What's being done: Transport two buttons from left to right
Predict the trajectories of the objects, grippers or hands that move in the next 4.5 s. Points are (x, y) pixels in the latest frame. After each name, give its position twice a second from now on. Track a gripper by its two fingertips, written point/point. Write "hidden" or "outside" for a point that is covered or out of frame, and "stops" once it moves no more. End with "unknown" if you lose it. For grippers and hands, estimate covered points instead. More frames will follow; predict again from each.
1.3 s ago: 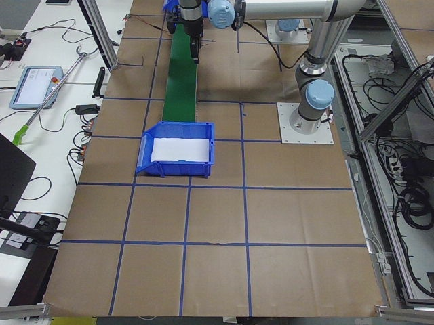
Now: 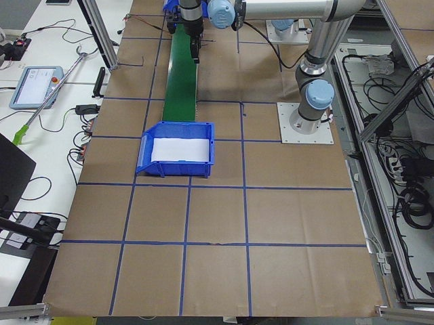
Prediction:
robot's right gripper: (185, 1)/outside (185, 3)/outside (183, 0)/outside outside outside outside outside stops

